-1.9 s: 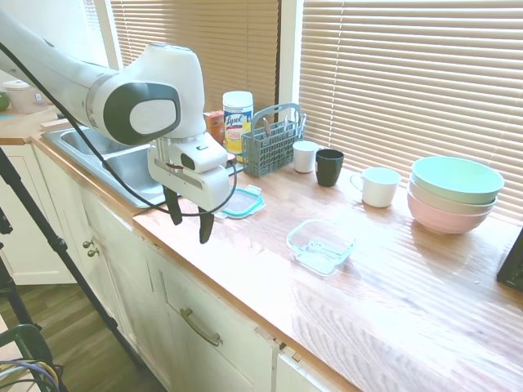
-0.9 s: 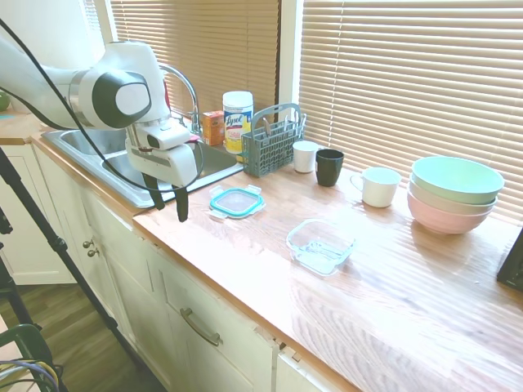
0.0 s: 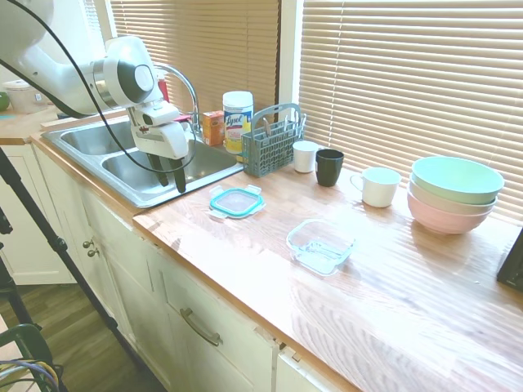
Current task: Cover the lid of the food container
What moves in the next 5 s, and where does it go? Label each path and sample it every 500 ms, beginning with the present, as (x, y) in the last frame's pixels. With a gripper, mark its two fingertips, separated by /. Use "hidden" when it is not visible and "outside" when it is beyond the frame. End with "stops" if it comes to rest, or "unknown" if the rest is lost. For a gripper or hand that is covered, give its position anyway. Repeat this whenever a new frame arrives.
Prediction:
gripper: (183, 189)/(167, 183) (198, 183)/(182, 180) (207, 189)/(192, 186) (213, 194)/(198, 191) (218, 194)/(204, 192) (226, 189)/(212, 188) (234, 191)/(220, 190) (236, 190)/(222, 190) (234, 193)/(224, 193) (230, 195)/(224, 195) (230, 192)/(229, 192)

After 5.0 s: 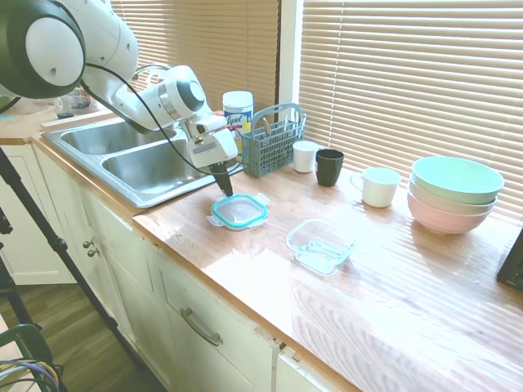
clear lid with teal rim: (239, 211) (232, 202) (222, 193) (219, 184) (242, 177) (259, 179) (275, 187) (288, 196) (298, 203) (306, 209) (311, 220)
gripper: (230, 192)/(229, 192) (226, 174)/(226, 174) (218, 159)/(218, 159) (220, 151)/(220, 151) (245, 143)/(245, 143) (269, 144)/(269, 144) (281, 151)/(281, 151) (299, 162)/(299, 162) (316, 171)/(316, 171) (328, 180)/(328, 180) (342, 202)/(342, 202)

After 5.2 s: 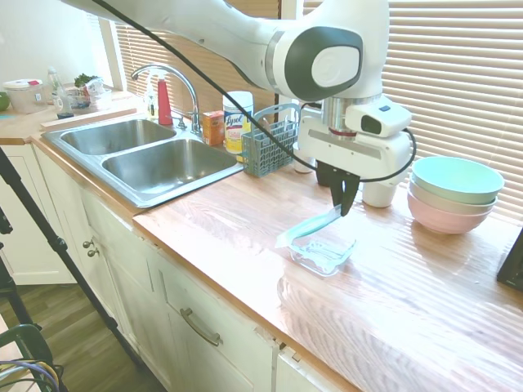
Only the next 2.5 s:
clear lid with teal rim: (313, 225) (317, 230) (322, 235) stops
gripper: (343, 212)/(343, 212) (346, 226)/(346, 226) (357, 238)/(357, 238) (366, 245)/(366, 245) (364, 248)/(364, 248) (370, 251)/(359, 243)

